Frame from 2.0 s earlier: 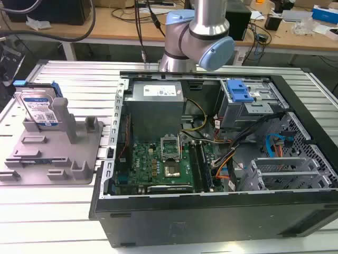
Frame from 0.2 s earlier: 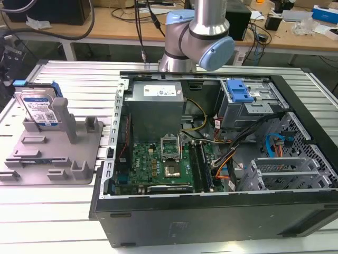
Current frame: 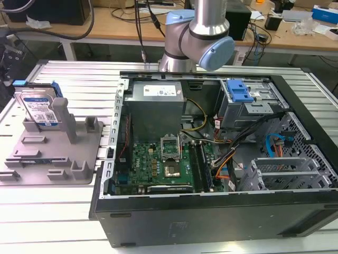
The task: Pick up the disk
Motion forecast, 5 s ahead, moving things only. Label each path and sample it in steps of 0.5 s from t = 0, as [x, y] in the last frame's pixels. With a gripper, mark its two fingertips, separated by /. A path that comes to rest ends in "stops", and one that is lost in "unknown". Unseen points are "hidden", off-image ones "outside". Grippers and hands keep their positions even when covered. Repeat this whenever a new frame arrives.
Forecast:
black two-finger gripper: [12, 95]/[17, 84] [13, 95]/[14, 85] [15, 95]/[11, 85] [17, 94]/[9, 87] [20, 92]/[7, 89] [20, 91]/[6, 89] [19, 91]/[6, 87] [18, 90]/[7, 84] [17, 90]/[10, 82] [16, 90]/[12, 81] [15, 90]/[13, 80]

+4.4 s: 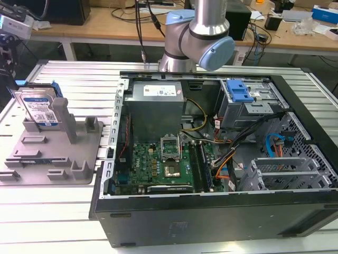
black two-finger gripper: [16, 90]/[12, 81] [15, 90]/[12, 80] [15, 90]/[13, 80] [14, 90]/[14, 80] [12, 90]/[15, 79] [10, 90]/[17, 79] [8, 90]/[18, 78] [9, 87]/[19, 75] [10, 85]/[20, 73] stops

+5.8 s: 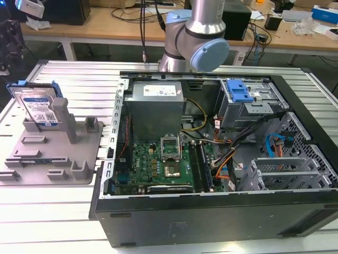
black two-finger gripper: [11, 84]/[20, 72] [11, 86]/[20, 74] [11, 88]/[20, 76] [12, 89]/[21, 77] [13, 90]/[21, 79] [14, 92]/[22, 80] [15, 93]/[23, 81] [16, 95]/[24, 83] [17, 97]/[24, 85] [18, 98]/[25, 86] [19, 100]/[26, 88]

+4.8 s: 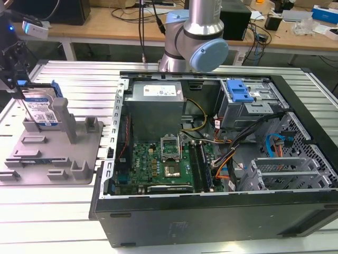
hard disk in blue caddy: [40, 106] [40, 106] [40, 106] [40, 106] [40, 106] [40, 106] [40, 106] [40, 106] [39, 105] [37, 101] [34, 94]
black two-finger gripper: [19, 99]/[26, 87] [19, 100]/[26, 88] [20, 101]/[26, 89] [21, 101]/[25, 91] [21, 100]/[25, 92] [22, 100]/[24, 93] [22, 100]/[24, 93] [22, 100]/[24, 94] [22, 100]/[24, 93] [19, 95]/[21, 88] [14, 86]/[16, 79]

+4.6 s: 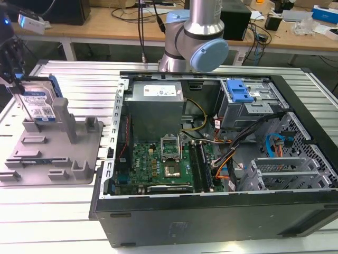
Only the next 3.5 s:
hard disk in blue caddy: [37, 101] [33, 92] [28, 82] [22, 67] [17, 55] [15, 51] [13, 47] [12, 44]
black two-finger gripper: [18, 94]/[21, 87] [13, 84]/[15, 77] [9, 78]/[12, 71] outside outside outside outside outside

